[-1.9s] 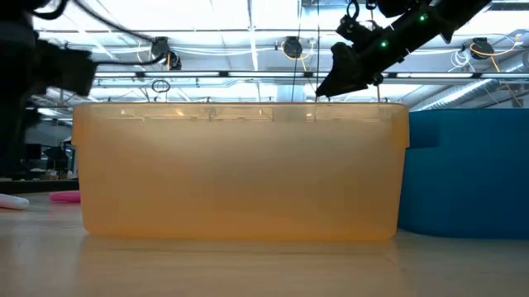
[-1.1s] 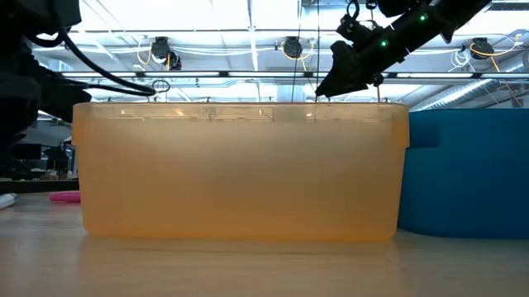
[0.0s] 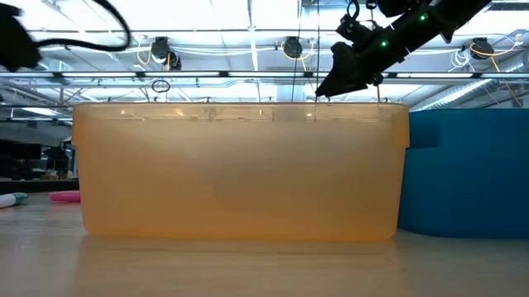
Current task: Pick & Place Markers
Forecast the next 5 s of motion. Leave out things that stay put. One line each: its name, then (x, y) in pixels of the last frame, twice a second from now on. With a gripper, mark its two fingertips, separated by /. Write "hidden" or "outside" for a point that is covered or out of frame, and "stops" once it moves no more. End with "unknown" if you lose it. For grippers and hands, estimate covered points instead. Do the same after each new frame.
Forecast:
pink marker: (78, 197) hidden hidden hidden (69, 203) (69, 203) (69, 203) (45, 201) (33, 200) (42, 190) (117, 133)
orange marker: hidden hidden hidden (20, 200) hidden hidden hidden (86, 208) (69, 208) (61, 208) (68, 210)
robot's left gripper: outside outside outside (15, 177)/outside (29, 168)/(8, 147) (69, 177)/(74, 164) (79, 192)/(93, 190) (69, 200)/(80, 202) (63, 211)/(70, 219) (67, 215)/(68, 218) (146, 119)/(147, 119)

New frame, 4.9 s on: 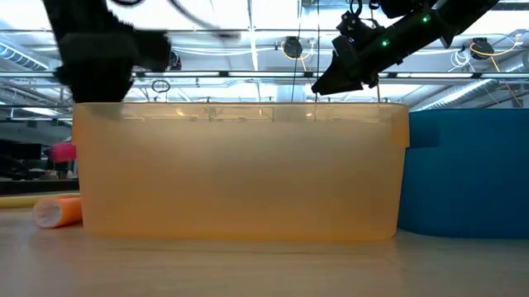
pink marker: (91, 150) (221, 63) (242, 30) (246, 27) (244, 31) (247, 37) (271, 51) (312, 87) hidden hidden hidden
robot's left gripper: (118, 147)/(119, 147) (228, 67)/(228, 66) (247, 33)/(245, 30) (249, 31)/(248, 28) (247, 36)/(246, 32) (243, 55)/(243, 46) (202, 50)/(207, 38) (177, 100)/(188, 97) (178, 113)/(189, 113) (178, 113)/(189, 114) (169, 129)/(167, 122)
robot's right gripper: (311, 98)/(318, 101) (311, 98)/(318, 100) (274, 87)/(277, 92) (242, 65)/(245, 71) (223, 62)/(226, 66) (225, 74)/(226, 75) (260, 81)/(261, 82) (320, 129)/(320, 129) (336, 157)/(338, 156) (329, 155)/(337, 154) (298, 119)/(302, 120)

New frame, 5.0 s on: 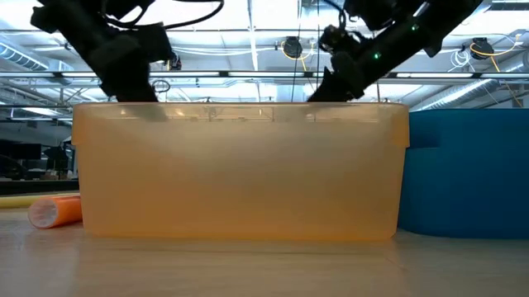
orange marker: (64, 210) (64, 210) (64, 210) (64, 210) (60, 209) (36, 207) (11, 201) (4, 199) (7, 199) (11, 199) (13, 200)
robot's left gripper: (169, 129)/(167, 122) (136, 149)/(107, 134) (112, 175)/(87, 170) (117, 181)/(90, 174) (155, 170)/(120, 174) (112, 208)/(75, 208) (69, 183)/(57, 186) outside outside outside outside
robot's right gripper: (298, 119)/(302, 120) (289, 103)/(293, 104) stops

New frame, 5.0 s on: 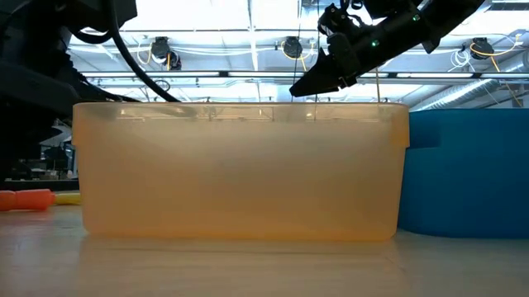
orange marker: (13, 200) (15, 200) (15, 200) (100, 103) (174, 24) (200, 22) (224, 38) (238, 45) (248, 50) (251, 52) (260, 58)
robot's left gripper: outside outside outside (86, 118)/(83, 115) (186, 34)/(183, 30) (205, 40)/(202, 36) (232, 53)/(229, 49) (252, 62)/(250, 58) (251, 60)/(249, 56) (251, 64)/(248, 58) (247, 63)/(247, 56)
robot's right gripper: (289, 102)/(293, 103) (289, 102)/(293, 103) (289, 102)/(293, 103) (289, 102)/(293, 103) (287, 98)/(291, 100) (257, 61)/(260, 68) (240, 24)/(242, 37) (223, 33)/(226, 46) (226, 49)/(227, 56) (227, 54)/(227, 56) (243, 63)/(243, 64)

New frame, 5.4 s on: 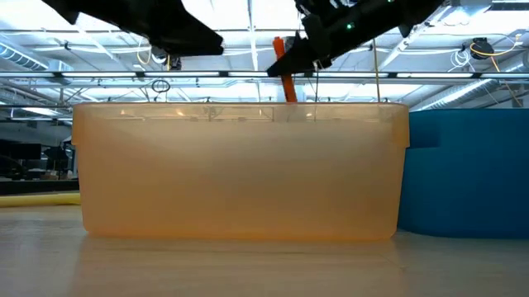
orange marker: (286, 75) (311, 90) (336, 104) hidden hidden hidden hidden hidden hidden hidden hidden
robot's left gripper: (222, 51)/(221, 42) (197, 63)/(197, 57) (196, 67)/(198, 62) (196, 67)/(198, 62) (196, 67)/(198, 62) (166, 104)/(168, 102) (151, 141)/(157, 143) (139, 186)/(143, 190) (135, 190)/(140, 193) (133, 191)/(137, 193) (132, 191)/(133, 192)
robot's right gripper: (269, 84)/(269, 84) (306, 107)/(307, 107) (314, 112)/(316, 112) (313, 110)/(315, 110) stops

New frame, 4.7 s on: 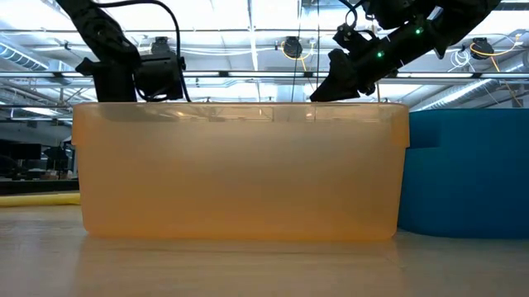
robot's left gripper: (136, 191)/(136, 192) (135, 188)/(135, 189) (150, 161)/(150, 161) (208, 117)/(209, 116) (240, 114)/(241, 112) (206, 142)/(209, 141) (109, 163)/(110, 159) (68, 169)/(59, 167) (53, 197)/(40, 200) (55, 202)/(43, 205) (46, 218)/(35, 225)

